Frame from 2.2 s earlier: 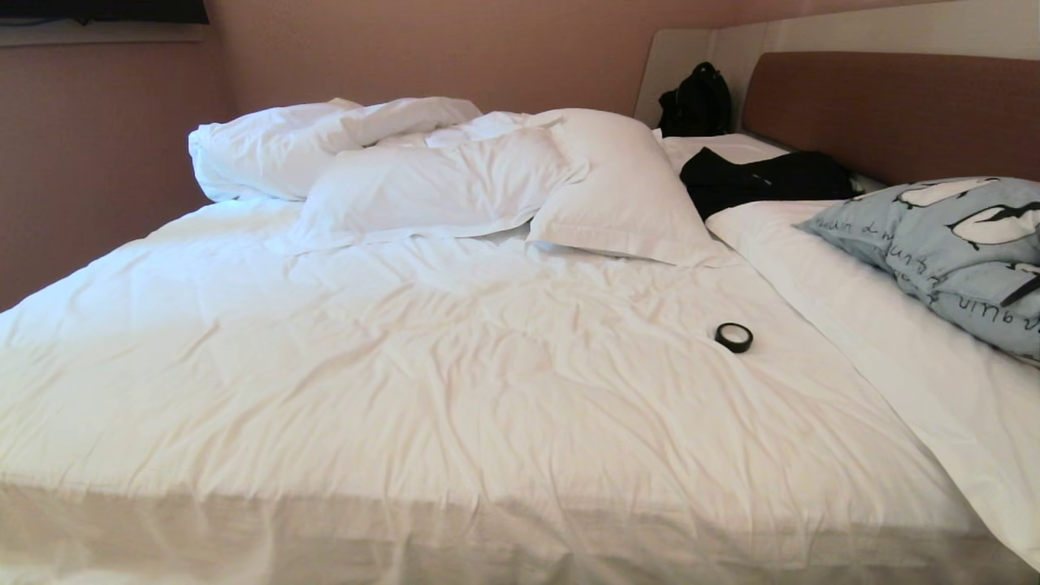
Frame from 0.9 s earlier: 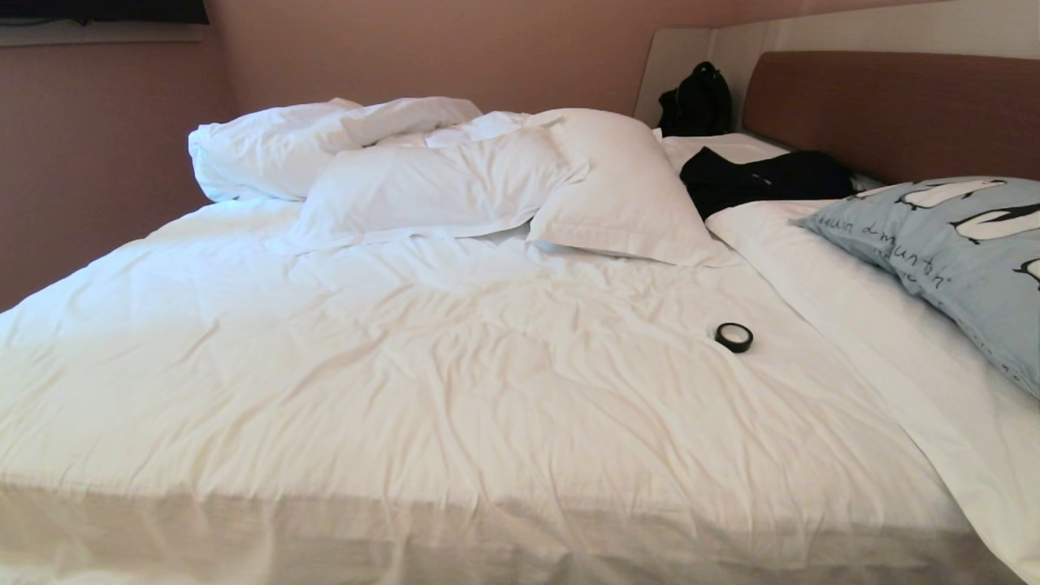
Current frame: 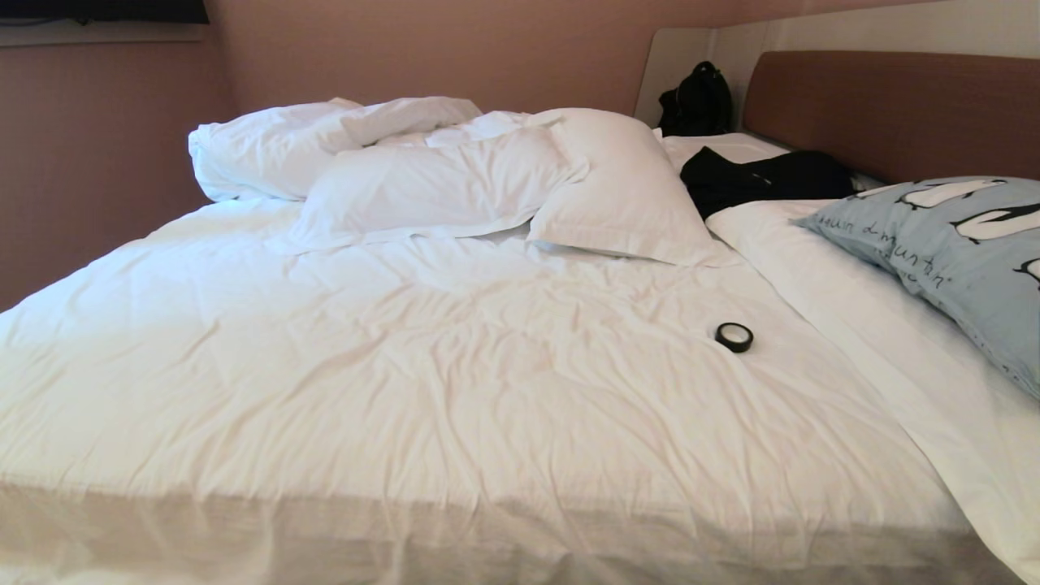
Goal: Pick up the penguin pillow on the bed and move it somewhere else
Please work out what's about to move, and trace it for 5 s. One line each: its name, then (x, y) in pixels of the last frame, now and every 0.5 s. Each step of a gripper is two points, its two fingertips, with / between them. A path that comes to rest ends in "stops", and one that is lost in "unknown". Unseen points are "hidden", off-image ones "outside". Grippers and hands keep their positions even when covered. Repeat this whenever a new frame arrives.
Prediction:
blue penguin pillow: (965, 260) (965, 260) (969, 257) (983, 230) (978, 237) (965, 257) stops

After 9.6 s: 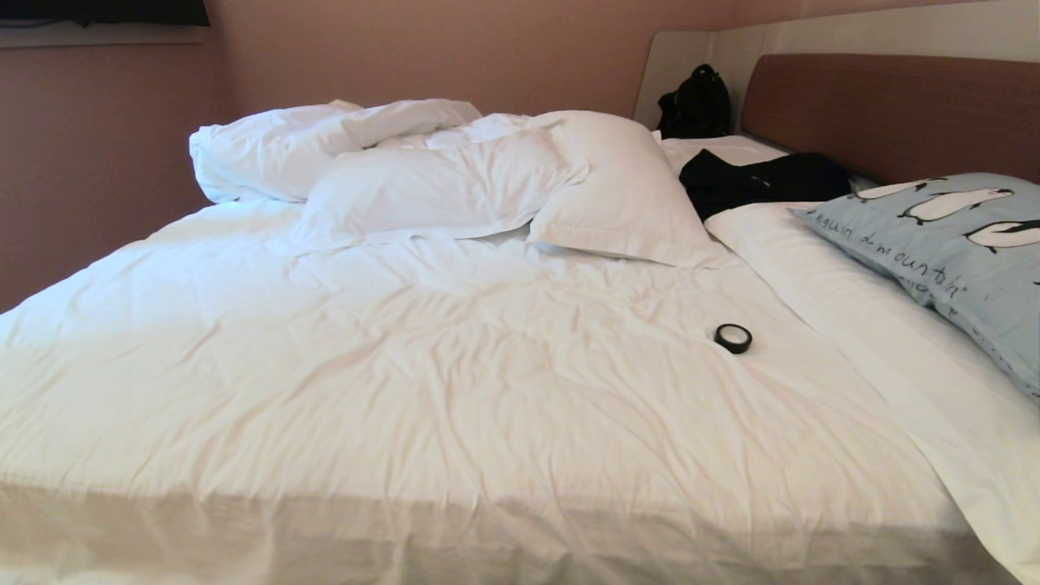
robot's right gripper: outside outside outside outside (952, 239)/(952, 239) (1001, 189)/(1001, 189) (1005, 178)/outside (998, 243)/outside (981, 279)/outside (966, 301)/outside (987, 301)/(1027, 313)

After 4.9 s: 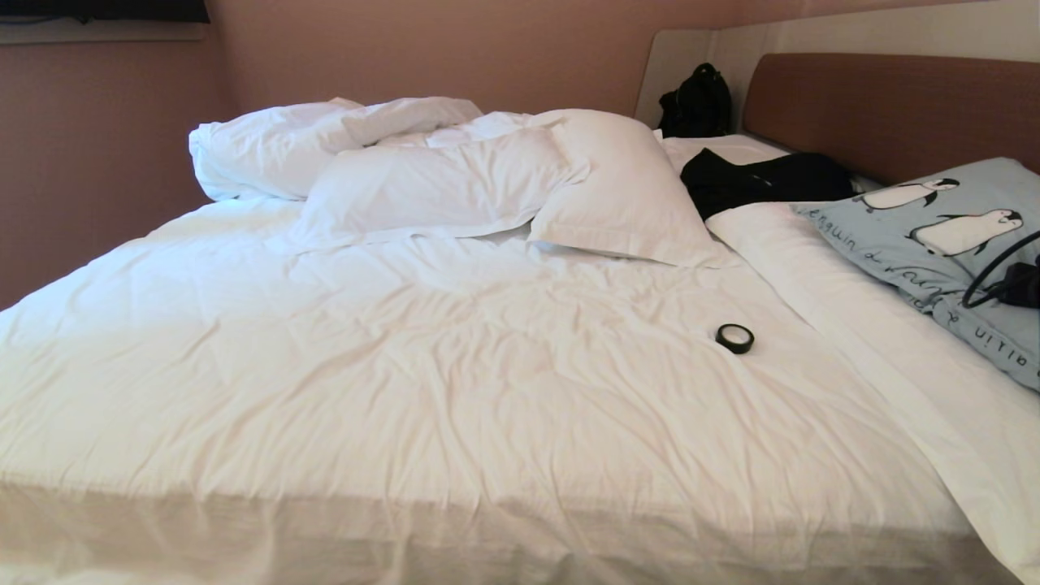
blue penguin pillow: (964, 250) (962, 251) (957, 245) (930, 218) (869, 216) (855, 218) stops
robot's right gripper: (980, 305)/(1028, 318) (1022, 275)/(1023, 275) outside outside (980, 101)/(980, 102) (952, 94)/(952, 95) stops

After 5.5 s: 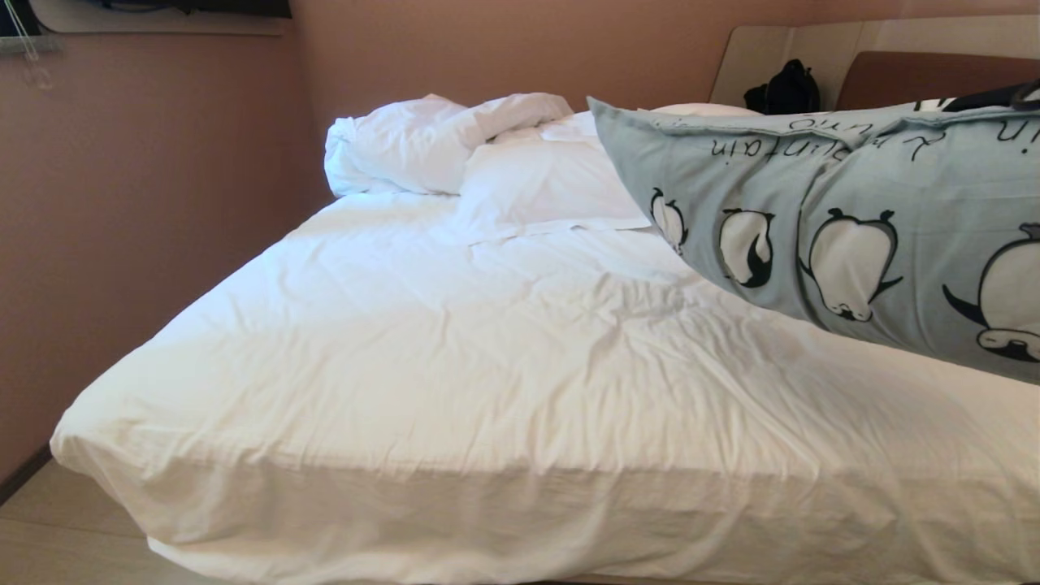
blue penguin pillow: (851, 219) (850, 223) (848, 226) (846, 226) (840, 224) (851, 231) (837, 237) (813, 222) (717, 243) (674, 237) (659, 240)
robot's right gripper: (946, 99)/(946, 99) (940, 101)/(940, 101) (934, 103)/(934, 104) (933, 103)/(933, 104) (931, 103)/(931, 103) (932, 102)/(932, 102) (912, 110)/(912, 111) (843, 101)/(843, 102) (702, 147)/(702, 147) (648, 155)/(648, 155) (649, 132)/(649, 132)

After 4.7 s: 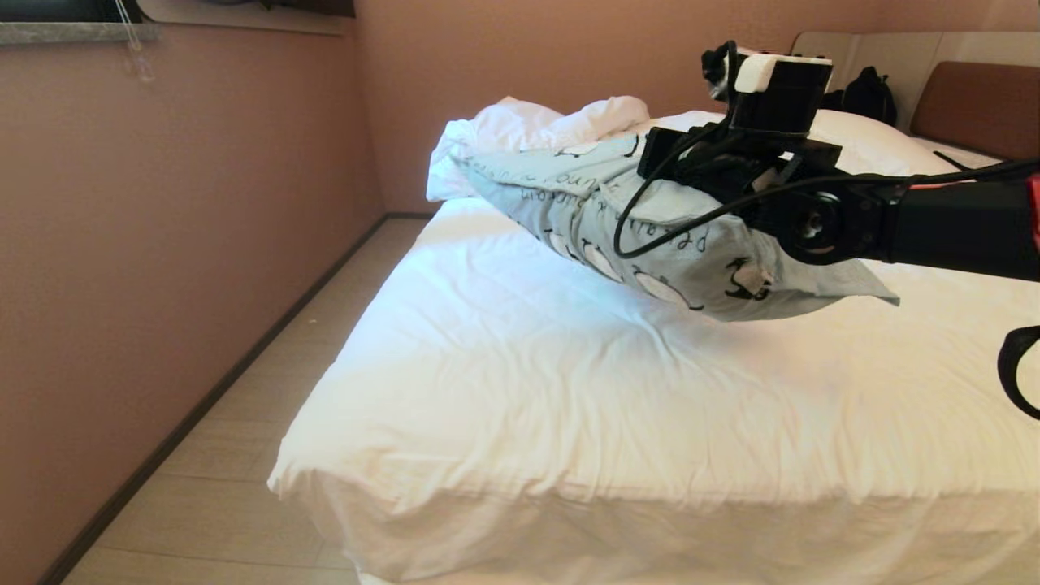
blue penguin pillow: (666, 229) (652, 250) (639, 273) (643, 292) (647, 306) stops
robot's right gripper: (652, 133)/(652, 133) (640, 156)/(640, 156) (630, 204)/(630, 204) (607, 214)/(644, 212) (599, 178)/(662, 175) (650, 114)/(704, 111) (784, 60)/(784, 60) (906, 75)/(906, 75) outside outside outside

